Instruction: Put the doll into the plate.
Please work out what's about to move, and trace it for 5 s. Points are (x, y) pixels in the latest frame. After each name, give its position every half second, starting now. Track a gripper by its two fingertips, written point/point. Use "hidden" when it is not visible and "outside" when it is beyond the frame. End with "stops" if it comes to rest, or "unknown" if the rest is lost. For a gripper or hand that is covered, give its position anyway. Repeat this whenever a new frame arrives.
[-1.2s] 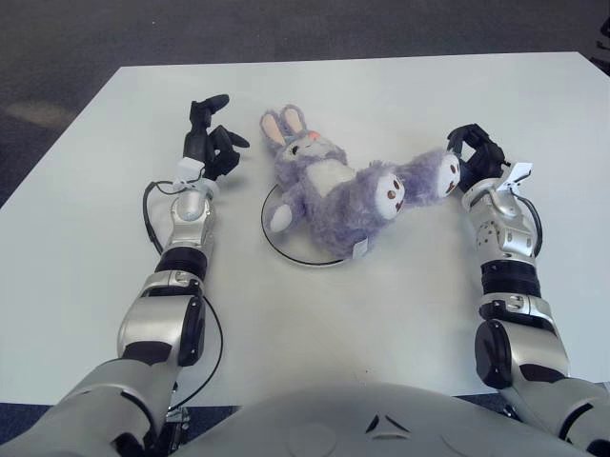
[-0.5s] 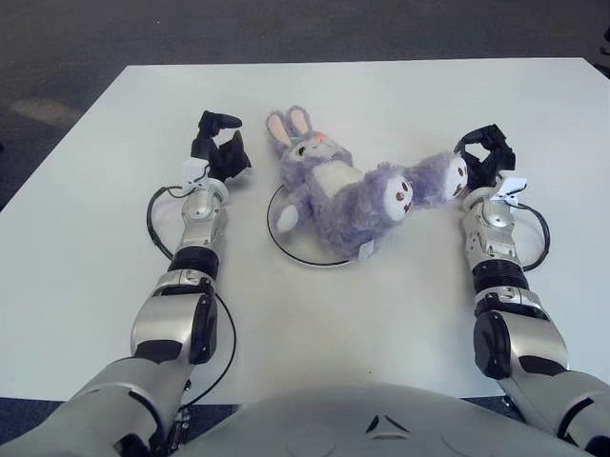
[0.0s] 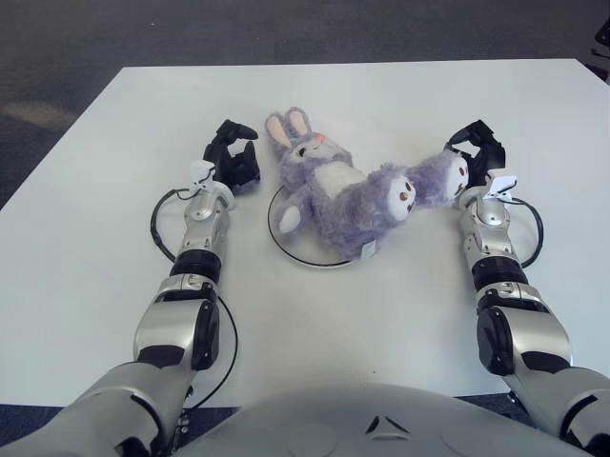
left gripper: (251, 142)/(257, 136) (256, 148)/(265, 143) (257, 157)/(265, 150) (255, 160)/(263, 154) (251, 160)/(258, 154) (250, 160)/(257, 154) (249, 160)/(255, 154) (249, 160)/(255, 154) (249, 159)/(255, 154) (248, 154)/(255, 149) (245, 154)/(254, 141)
right gripper: (448, 146)/(450, 141) (440, 143)/(446, 138) (451, 135)/(457, 131) (458, 132)/(463, 127) (462, 131)/(466, 127) (463, 131)/(467, 127) (465, 131)/(468, 127) (468, 130)/(470, 125) (471, 129)/(472, 123) (480, 126)/(478, 112) (483, 125)/(486, 106)

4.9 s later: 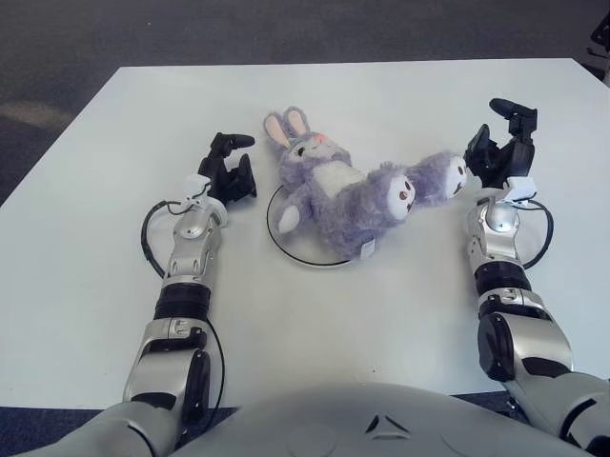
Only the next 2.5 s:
left gripper: (245, 154)/(254, 141) (244, 152)/(252, 143) (240, 152)/(249, 143) (234, 155)/(238, 129) (237, 158)/(243, 139) (241, 161)/(248, 150)
right gripper: (485, 124)/(490, 103) (473, 129)/(472, 120) (470, 129)/(468, 121) (475, 125)/(476, 109) (466, 129)/(466, 118) (458, 133)/(457, 127)

